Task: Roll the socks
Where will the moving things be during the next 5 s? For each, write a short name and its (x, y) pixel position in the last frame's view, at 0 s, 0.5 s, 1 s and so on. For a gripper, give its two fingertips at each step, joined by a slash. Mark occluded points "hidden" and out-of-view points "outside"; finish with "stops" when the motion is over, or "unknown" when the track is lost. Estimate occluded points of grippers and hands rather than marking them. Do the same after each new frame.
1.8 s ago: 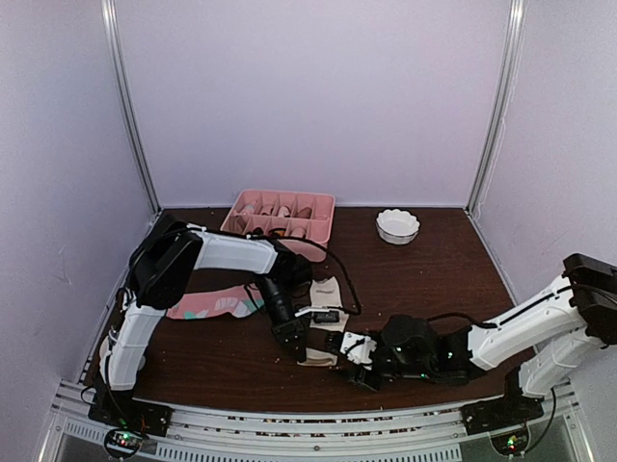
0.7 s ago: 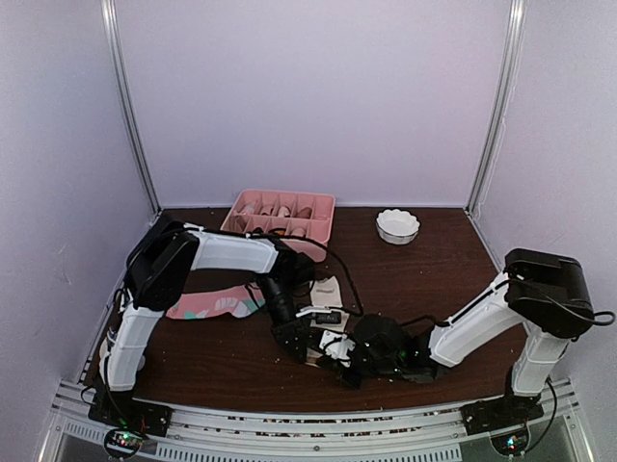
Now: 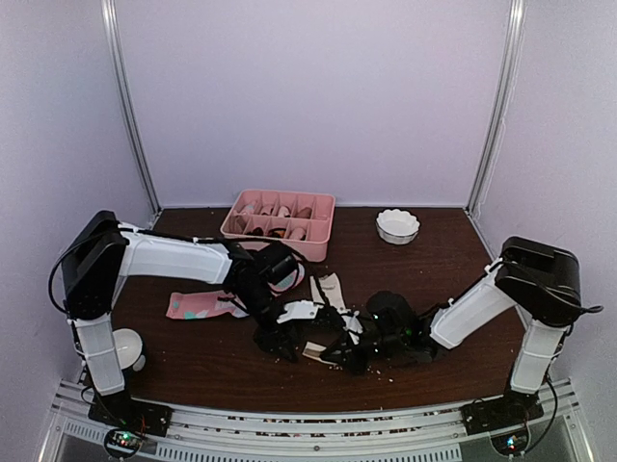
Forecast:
cream and brown sock: (326, 320) (328, 318) (329, 317) (325, 321) (316, 328) (312, 329) (311, 328) (311, 328) (311, 325) (313, 322) (315, 319)
robot's left gripper: (303, 344)/(296, 361) (315, 343)/(310, 357) (313, 351)/(312, 352) (309, 359)/(309, 360) (296, 372)/(296, 372) (292, 369)/(292, 369) (291, 368)/(292, 368) (291, 368)/(292, 368) (289, 360)/(290, 367) (293, 332)/(288, 357) (298, 322)/(294, 349)
robot's right gripper: (322, 355)/(322, 355) (325, 352)/(325, 352) (324, 352)/(324, 352) (343, 353)/(345, 348) (369, 317)/(400, 292) (373, 340)/(394, 315) (316, 372)/(321, 353) (308, 379)/(310, 368) (310, 366)/(310, 365) (318, 357)/(318, 356) (321, 362)/(321, 362)

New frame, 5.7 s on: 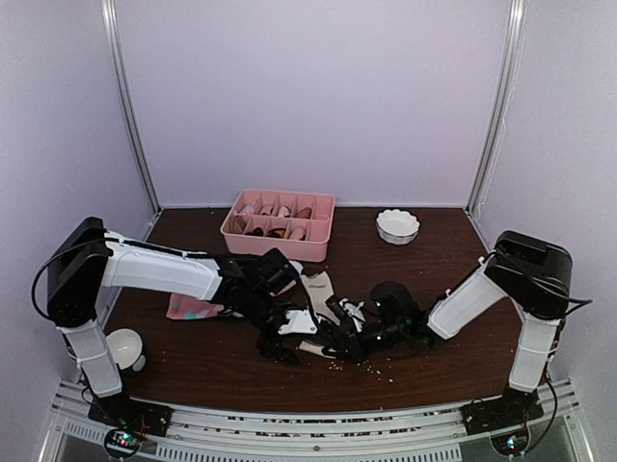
cream and brown sock: (319, 316) (321, 315) (320, 315) (315, 320) (311, 325) (310, 325) (310, 325) (310, 325) (308, 325) stops
robot's left gripper: (310, 338)/(300, 364) (311, 340)/(304, 359) (311, 347)/(310, 351) (303, 354)/(303, 355) (299, 362)/(299, 363) (296, 361)/(296, 362) (296, 361)/(296, 361) (296, 361)/(296, 361) (294, 362)/(294, 362) (288, 349)/(286, 359) (282, 322)/(280, 339)
robot's right gripper: (325, 350)/(325, 350) (325, 350)/(325, 349) (325, 349)/(325, 349) (338, 348)/(344, 342) (367, 296)/(400, 284) (395, 288)/(427, 283) (344, 364)/(356, 337) (309, 369)/(311, 355) (310, 367)/(311, 359) (311, 361)/(311, 360) (314, 356)/(315, 355)

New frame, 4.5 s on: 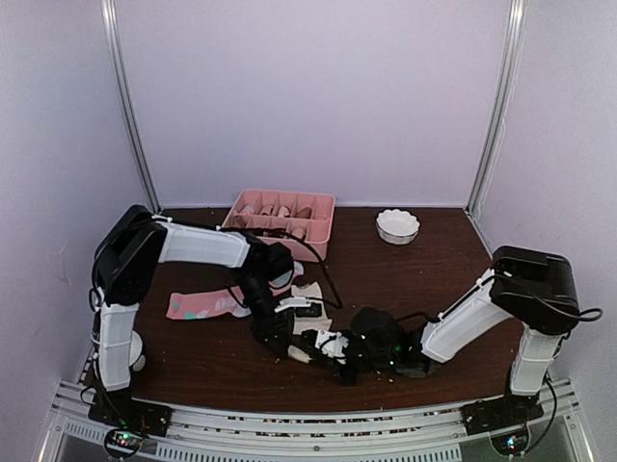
robot's left gripper: (287, 346)/(285, 357) (282, 321)/(280, 339) (291, 340)/(286, 355) (296, 331)/(292, 347) (296, 339)/(295, 344) (300, 339)/(300, 341) (299, 348)/(299, 349) (301, 350)/(300, 351) (300, 352)/(300, 353) (300, 352)/(300, 352) (297, 345)/(295, 354)
robot's right gripper: (311, 361)/(312, 360) (315, 355)/(315, 354) (308, 345)/(308, 344) (309, 345)/(309, 345) (309, 345)/(310, 345) (323, 345)/(328, 342) (358, 310)/(388, 293) (361, 324)/(391, 298) (312, 363)/(319, 339) (309, 363)/(312, 350) (311, 352)/(311, 352)

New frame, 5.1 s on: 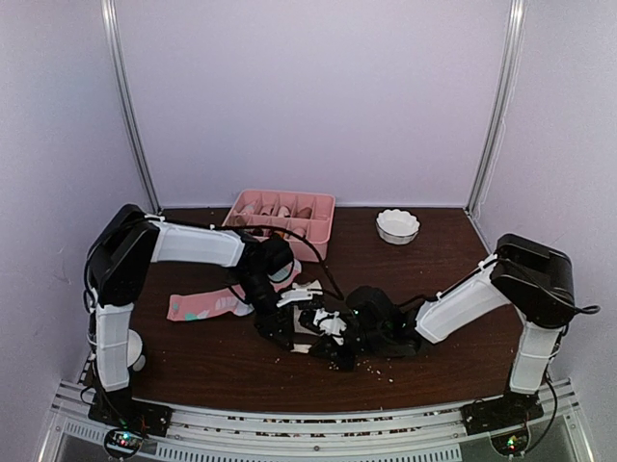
robot's left gripper: (293, 337)/(292, 349) (288, 314)/(285, 333) (295, 339)/(290, 355) (299, 339)/(295, 352) (301, 345)/(300, 347) (303, 347)/(303, 348) (301, 349)/(301, 350) (300, 348)/(301, 349) (300, 348)/(300, 349) (296, 344)/(295, 352) (281, 298)/(281, 330)
robot's right gripper: (311, 352)/(311, 352) (312, 349)/(312, 349) (310, 347)/(310, 347) (311, 348)/(312, 348) (314, 347)/(316, 347) (345, 338)/(353, 334) (375, 290)/(408, 281) (333, 348)/(344, 323) (317, 356)/(320, 346) (317, 353)/(317, 352) (317, 349)/(318, 348)

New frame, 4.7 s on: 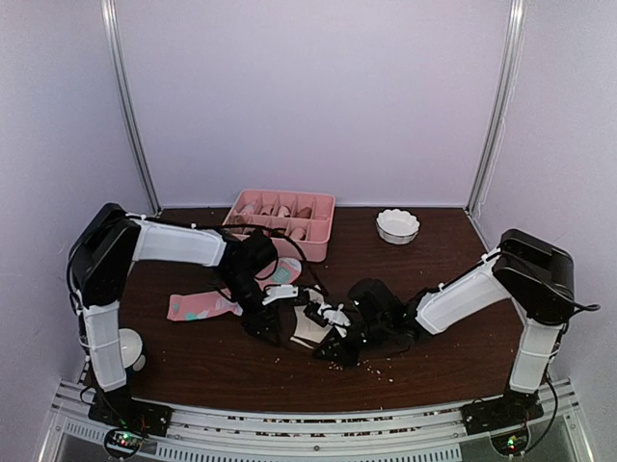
robot's left gripper: (282, 332)/(280, 346) (271, 279)/(275, 316) (284, 304)/(281, 336) (301, 337)/(296, 356) (304, 338)/(300, 351) (307, 342)/(306, 344) (303, 341)/(302, 342) (299, 347)/(299, 348) (298, 349)/(298, 350) (297, 350)/(297, 351) (292, 344)/(291, 350)
robot's right gripper: (315, 353)/(316, 352) (318, 349)/(319, 348) (319, 350)/(320, 349) (320, 349)/(321, 349) (321, 350)/(322, 350) (327, 347)/(329, 347) (363, 331)/(387, 319) (379, 312)/(407, 291) (325, 350)/(330, 330) (313, 357)/(314, 348) (308, 350)/(308, 349)

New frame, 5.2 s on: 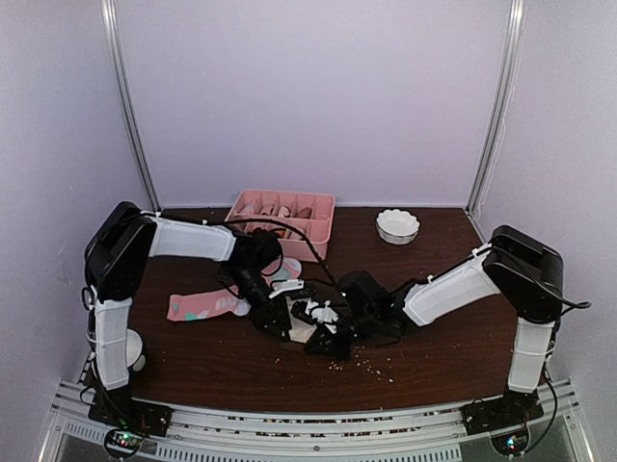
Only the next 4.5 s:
cream and brown sock: (302, 321) (299, 321) (300, 320) (300, 320) (303, 319) (307, 319) (308, 318) (308, 318) (308, 323) (309, 334)
robot's left gripper: (290, 330)/(288, 340) (280, 332)/(275, 349) (294, 330)/(289, 349) (289, 336)/(285, 351) (294, 340)/(293, 343) (298, 341)/(298, 343) (296, 344)/(296, 345) (296, 344)/(295, 345) (294, 344)/(293, 349) (287, 337)/(283, 348)
robot's right gripper: (305, 351)/(306, 350) (305, 346)/(306, 346) (306, 345)/(306, 345) (308, 344)/(308, 344) (309, 344)/(310, 344) (329, 332)/(353, 323) (348, 309)/(376, 288) (316, 354)/(322, 331) (306, 340)/(307, 338) (322, 361)/(322, 359)

